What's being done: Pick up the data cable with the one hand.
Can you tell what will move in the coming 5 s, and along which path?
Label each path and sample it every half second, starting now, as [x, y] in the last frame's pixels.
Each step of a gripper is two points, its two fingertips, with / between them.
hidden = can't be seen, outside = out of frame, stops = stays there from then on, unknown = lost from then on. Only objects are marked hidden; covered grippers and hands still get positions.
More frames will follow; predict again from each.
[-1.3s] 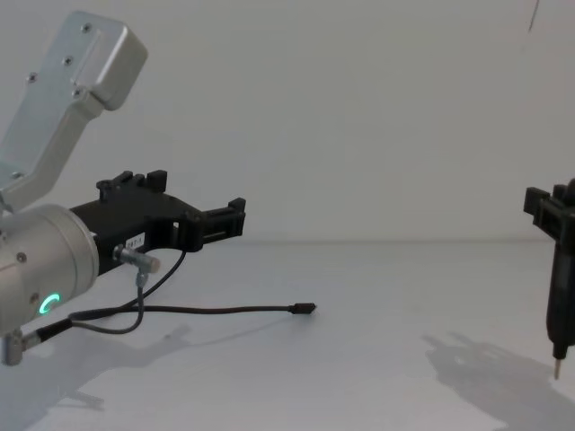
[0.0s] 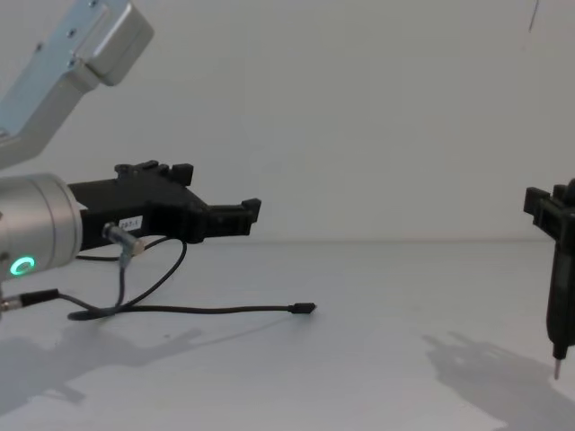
black data cable: [164, 287] [164, 287] [164, 287] [164, 287] [164, 290] [163, 291] [160, 290] [165, 284] [174, 280] [170, 286] [167, 290]
black voltage tester pen: [565, 277] [565, 277] [565, 277] [565, 277] [565, 277] [565, 277] [565, 277] [565, 277] [565, 277] [560, 264] [521, 210]
left gripper: [186, 173]/[254, 210] [170, 207]/[220, 254] [161, 255]/[195, 307] [184, 277]/[212, 330] [199, 290]/[227, 340] [211, 304]/[229, 334] [219, 314]/[223, 327] [226, 303]/[228, 311] [222, 277]/[222, 285] [201, 274]/[201, 283] [193, 276]/[192, 285]
right gripper: [532, 200]/[559, 196] [532, 200]/[559, 196] [532, 200]/[559, 196] [532, 200]/[559, 196] [532, 200]/[559, 196] [532, 200]/[559, 196] [532, 200]/[559, 196] [532, 200]/[559, 196] [532, 200]/[559, 196] [526, 189]/[553, 185] [494, 132]/[519, 132]

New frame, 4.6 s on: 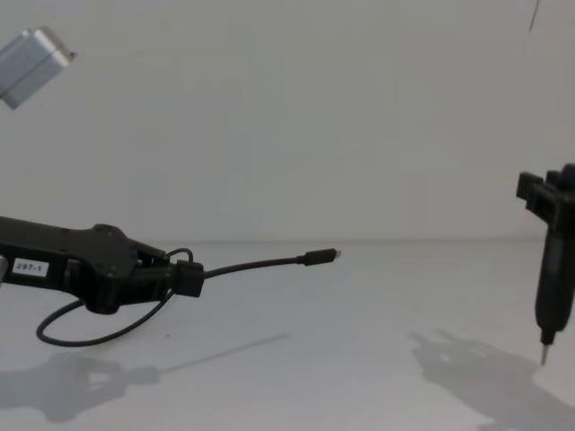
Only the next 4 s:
black voltage tester pen: [559, 260] [511, 198] [464, 135] [431, 133] [411, 135] [390, 144] [387, 155] [384, 162] [384, 163]
right gripper: [525, 186]/[552, 182] [486, 119]/[511, 119] [447, 52]/[471, 56] [418, 53]/[440, 57] [400, 55]/[421, 58] [379, 64]/[401, 67] [374, 77]/[396, 80] [370, 85]/[392, 89] [369, 87]/[391, 91]

